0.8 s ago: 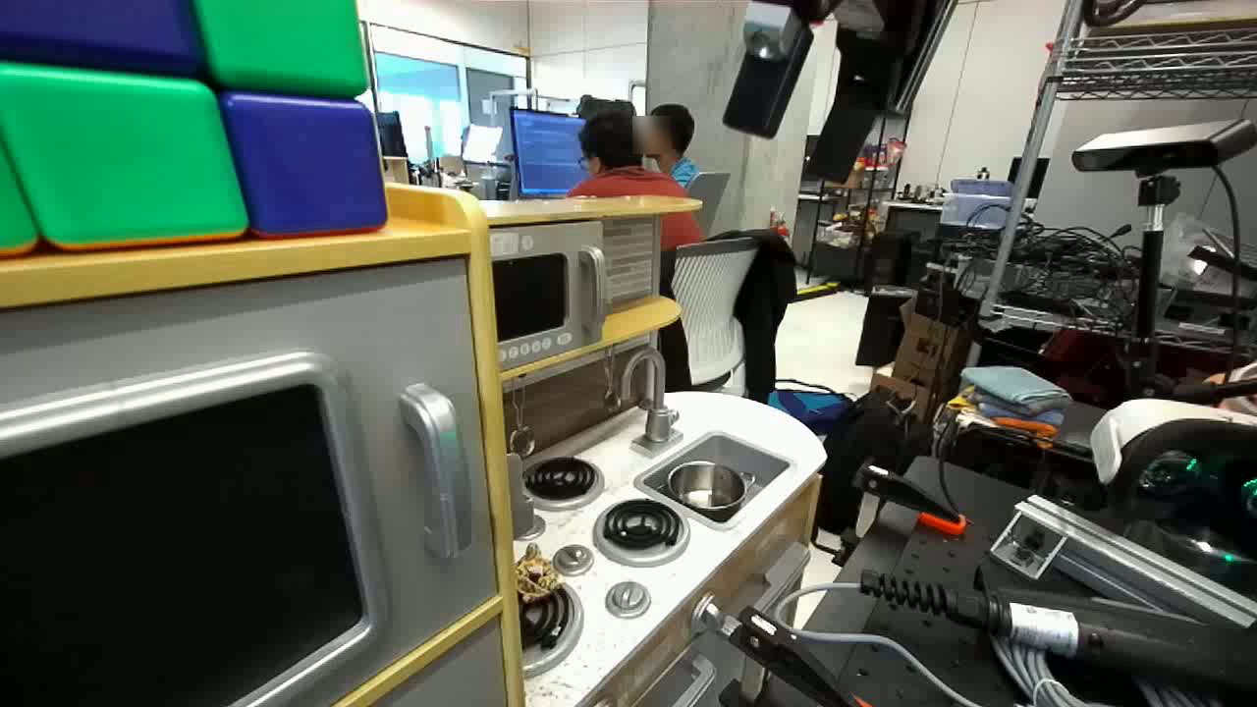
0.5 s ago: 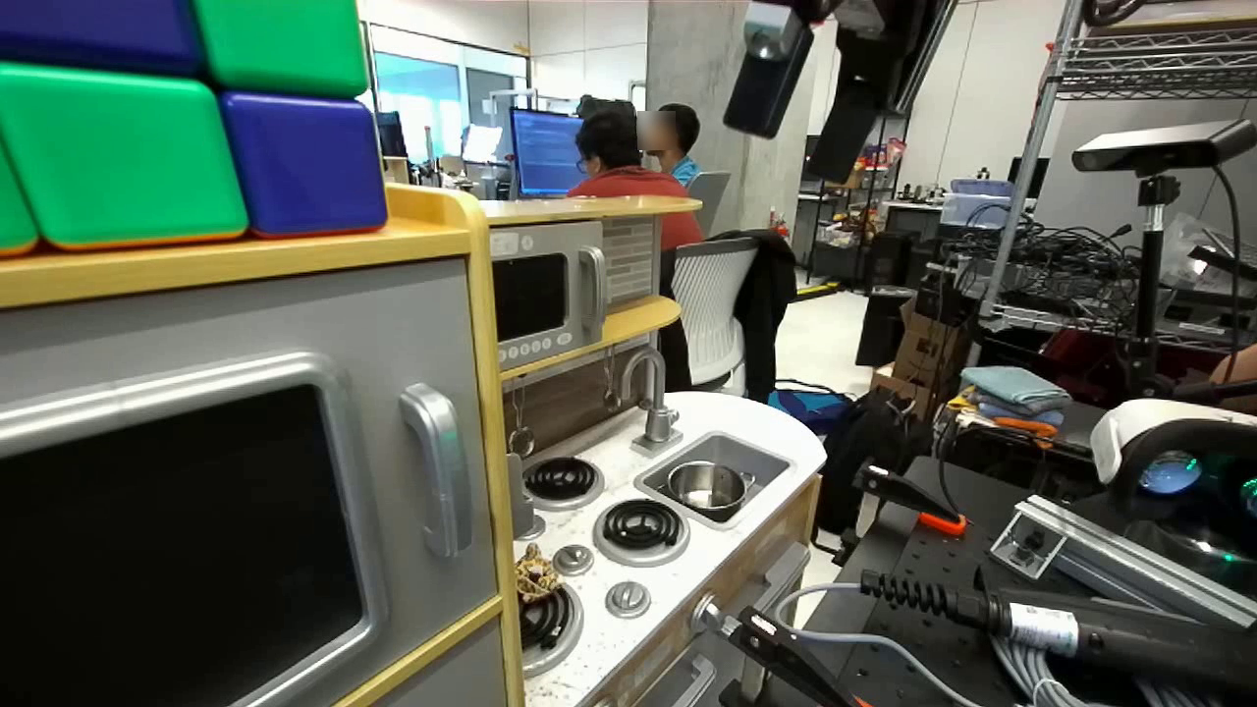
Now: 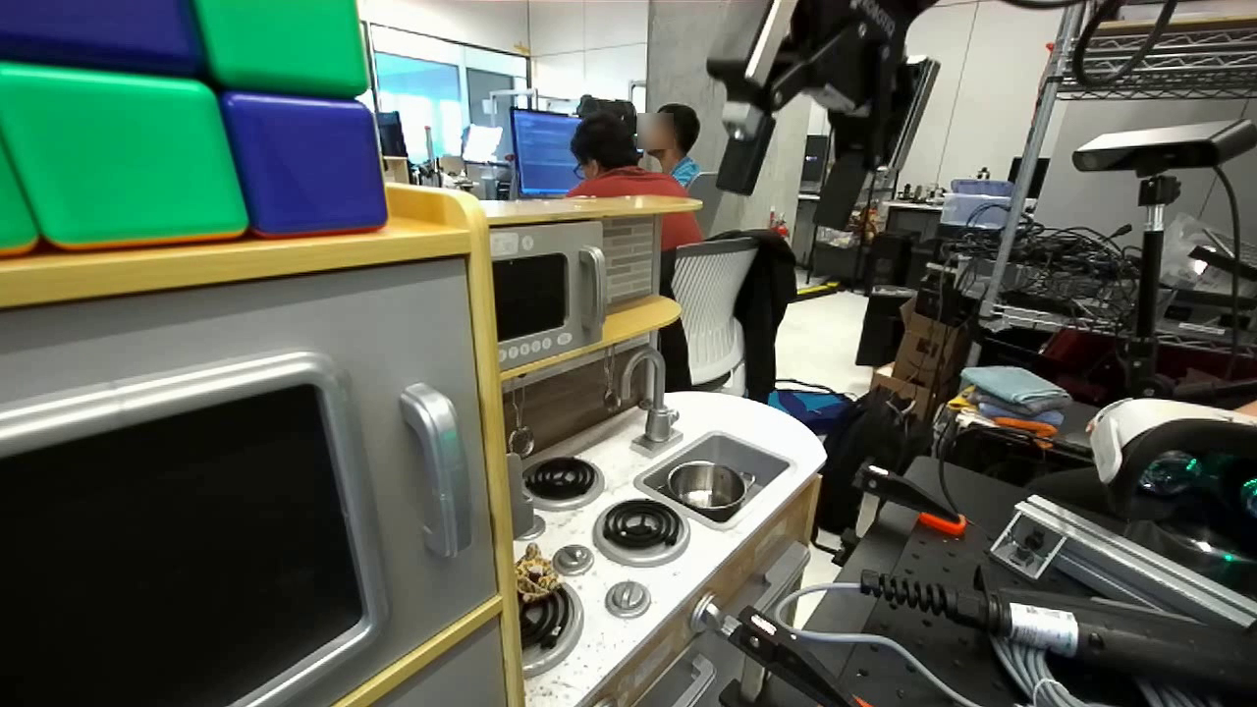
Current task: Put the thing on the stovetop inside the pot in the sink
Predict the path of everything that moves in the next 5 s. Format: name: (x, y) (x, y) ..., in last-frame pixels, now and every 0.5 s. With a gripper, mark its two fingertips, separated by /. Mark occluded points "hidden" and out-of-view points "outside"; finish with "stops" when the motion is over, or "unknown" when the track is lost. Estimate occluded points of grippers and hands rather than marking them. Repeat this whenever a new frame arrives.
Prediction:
small leopard-print toy: (534, 575) (534, 575) (534, 575) (534, 575) (534, 575) (534, 575) (534, 575) (533, 578) (535, 559) (545, 485) (625, 441)
gripper: (825, 215)/(739, 181) (789, 322)/(698, 307) (731, 391)/(641, 382) (727, 386)/(639, 375) (684, 477)/(606, 470) (623, 529)/(548, 522) (583, 561)/(508, 547) (571, 575)/(513, 561) (544, 564)/(528, 558) (544, 491)/(540, 488) (651, 424)/(648, 421)

